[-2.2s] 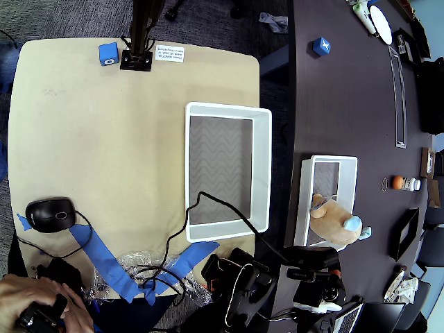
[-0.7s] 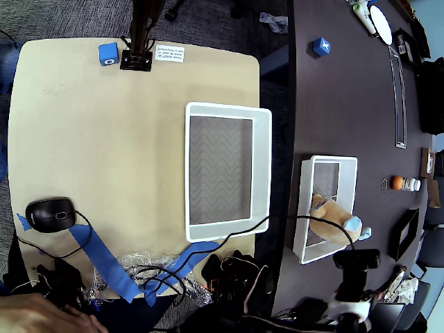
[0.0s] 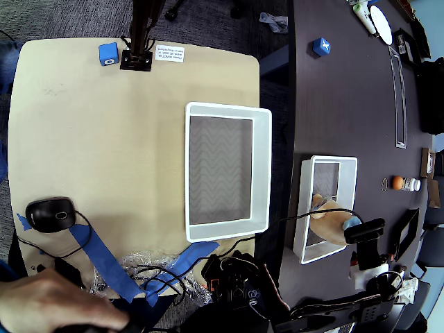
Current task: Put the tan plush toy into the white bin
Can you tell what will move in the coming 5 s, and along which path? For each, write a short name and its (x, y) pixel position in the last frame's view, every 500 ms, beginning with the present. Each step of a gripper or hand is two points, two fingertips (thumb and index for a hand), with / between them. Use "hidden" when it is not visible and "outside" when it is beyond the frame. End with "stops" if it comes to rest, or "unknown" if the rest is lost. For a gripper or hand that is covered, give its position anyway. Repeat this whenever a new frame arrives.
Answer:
tan plush toy: (336, 221) (336, 221) (336, 221) (334, 222) (332, 224) (331, 226) (345, 228) (358, 222) (325, 210) (260, 200) (240, 195)
black robot gripper: (355, 253)/(392, 244) (349, 245)/(387, 236) (333, 235)/(366, 219) (325, 235)/(355, 219) (322, 239)/(347, 225) (324, 241)/(340, 232) (343, 244)/(353, 239) (353, 244)/(363, 242) (320, 236)/(332, 230) (261, 223)/(273, 211) (241, 216)/(252, 204)
human hand on the left: (69, 331)/(128, 321) (72, 323)/(135, 284) (63, 303)/(119, 256) (59, 302)/(106, 260) (55, 303)/(91, 262) (51, 312)/(84, 273) (42, 327)/(77, 306) (20, 329)/(42, 311) (2, 318)/(9, 291) (2, 302)/(4, 274) (3, 293)/(3, 262)
human hand on the right: outside (114, 332)/(130, 319) (105, 327)/(119, 299) (97, 326)/(111, 293) (92, 325)/(105, 289) (84, 316)/(96, 276) (65, 320)/(72, 284) (34, 322)/(33, 286) (9, 312)/(5, 274) (3, 299)/(5, 266) (3, 291)/(6, 259)

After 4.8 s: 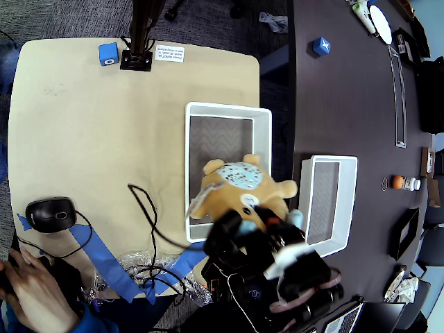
tan plush toy: (243, 196) (236, 193) (232, 192) (231, 190) stops
black robot gripper: (244, 219)/(256, 207) (236, 212)/(246, 200) (233, 207)/(242, 195) (232, 207)/(246, 182) (245, 213)/(274, 178) (278, 228)/(330, 207) (310, 242)/(369, 240) (327, 247)/(383, 259) (330, 247)/(382, 259) (330, 247)/(361, 251) (330, 248)/(341, 247)
human hand on the left: (3, 296)/(3, 266) (2, 289)/(3, 255) (3, 283)/(6, 249) (3, 286)/(8, 254) (3, 298)/(12, 270) (5, 316)/(24, 288) (20, 319)/(38, 299) (32, 317)/(46, 303) (33, 316)/(47, 304) (33, 313)/(46, 305) (32, 313)/(45, 305)
human hand on the right: (3, 294)/(6, 262) (2, 286)/(7, 254) (2, 280)/(9, 251) (2, 282)/(10, 255) (7, 293)/(13, 265) (21, 309)/(17, 272) (33, 320)/(26, 277) (38, 324)/(31, 279) stops

